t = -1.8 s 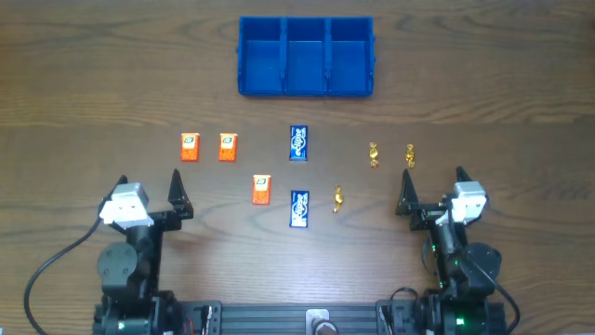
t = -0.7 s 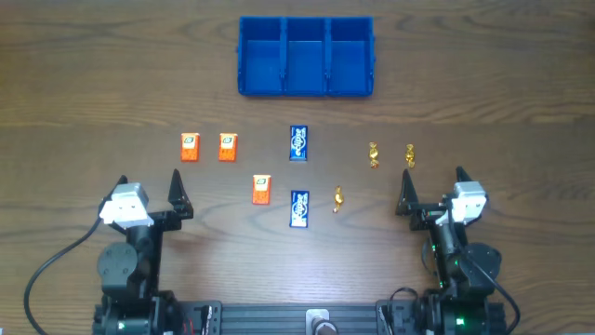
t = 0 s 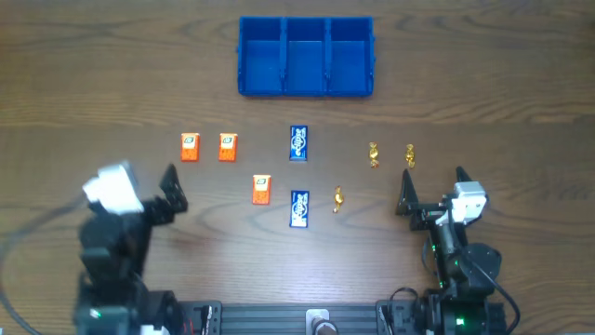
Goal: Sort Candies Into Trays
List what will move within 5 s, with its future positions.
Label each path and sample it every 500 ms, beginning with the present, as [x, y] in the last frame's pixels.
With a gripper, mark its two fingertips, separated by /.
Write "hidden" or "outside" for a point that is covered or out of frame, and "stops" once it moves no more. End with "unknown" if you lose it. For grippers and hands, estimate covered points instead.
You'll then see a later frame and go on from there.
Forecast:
orange Tic Tac box: [190, 147] [190, 147] [190, 147] [190, 147] [195, 142] [220, 116] [245, 90] [265, 70] stops
robot's left gripper: [136, 157]/[186, 155] [162, 78]/[208, 76] [187, 120]/[227, 123] [198, 127]/[220, 129] [205, 127]/[218, 128] outside [286, 29]/[300, 31] [266, 23]/[303, 26] [228, 115]/[265, 116] [238, 128]/[270, 128] [246, 129]/[260, 130]

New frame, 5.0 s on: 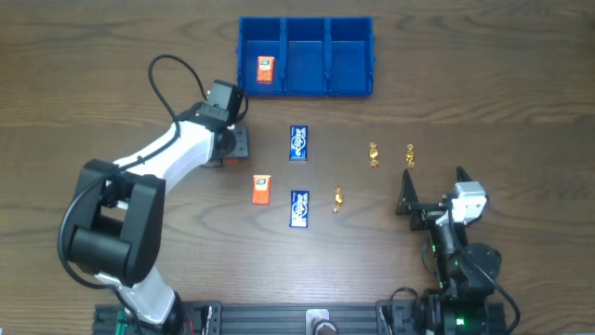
orange Tic Tac box: [230, 148] hidden [260, 49] [263, 58] [265, 66] stops
orange Tic Tac box: [261, 189] [261, 189] [261, 189] hidden hidden hidden hidden hidden hidden hidden [263, 68]
robot's left gripper: [246, 129]/[260, 130] [261, 35]/[277, 35] [278, 22]/[296, 23] [243, 50]/[289, 51] [278, 169]/[314, 169] [269, 185]/[303, 185] [281, 180]/[295, 180] [265, 3]/[283, 2] [280, 16]/[295, 16] [277, 25]/[298, 27] outside

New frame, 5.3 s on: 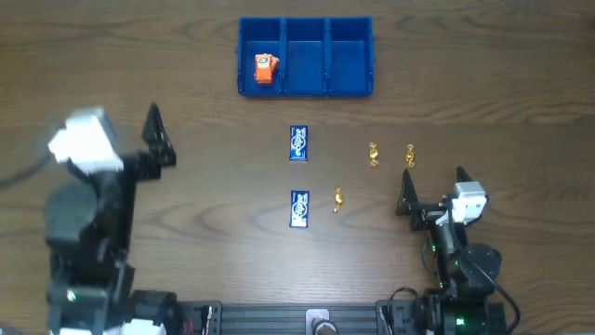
robot's left gripper: [106, 100]/[170, 100] [150, 161]/[200, 167] stops
robot's right gripper: [407, 171]/[456, 168] [408, 171]/[456, 168] [408, 171]/[456, 168] [399, 165]/[444, 163] [296, 183]/[340, 174] [278, 218]/[321, 213] [284, 210]/[317, 212] [292, 210]/[306, 211] [300, 53]/[316, 53] [305, 40]/[320, 39] [301, 46]/[316, 47]

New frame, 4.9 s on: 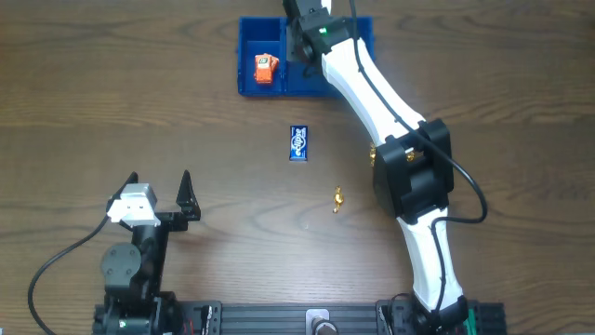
blue Eclipse gum pack: [298, 143] [298, 143] [298, 143] [298, 143] [297, 143] hidden [307, 69] stops
robot's right gripper: [303, 43]/[317, 44] [296, 60]/[329, 60] [285, 140]/[317, 138] [289, 147]/[311, 147] [296, 119]/[309, 119] [305, 37]/[318, 37] [294, 44]/[319, 44] [318, 69]/[360, 70] [327, 201]/[361, 203] [333, 199]/[346, 200] [345, 103]/[352, 104]

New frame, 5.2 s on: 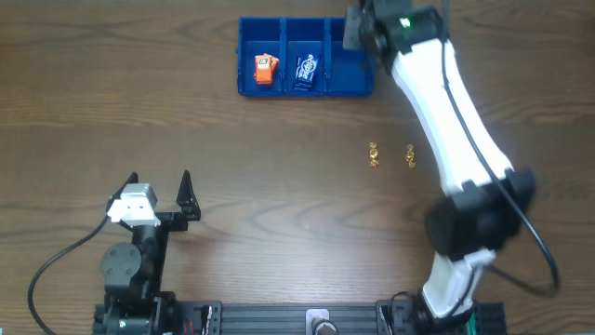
gold-wrapped candy: [374, 154] [374, 154] [374, 154] hidden hidden hidden hidden [354, 62] stops
robot's right gripper: [362, 25]/[369, 26] [339, 44]/[371, 45] [363, 142]/[395, 143] [362, 153]/[388, 154] [368, 152]/[374, 152] [355, 28]/[362, 28] [336, 50]/[368, 51] [403, 144]/[439, 149] [397, 153]/[430, 155] [404, 153]/[419, 153] [387, 134]/[394, 134]

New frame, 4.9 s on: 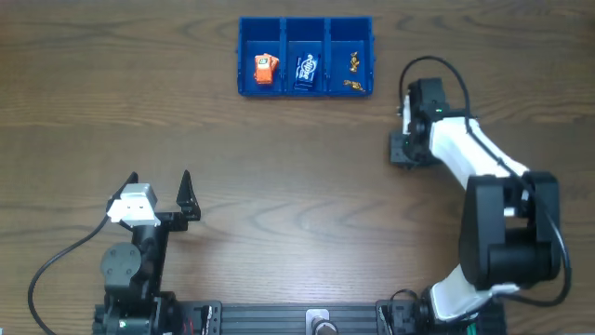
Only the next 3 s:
robot's right gripper: [402, 155]/[409, 155] [353, 25]/[361, 25] [340, 40]/[369, 40] [423, 99]/[477, 105] [409, 169]/[458, 169] [402, 172]/[451, 168] [402, 172]/[451, 168]

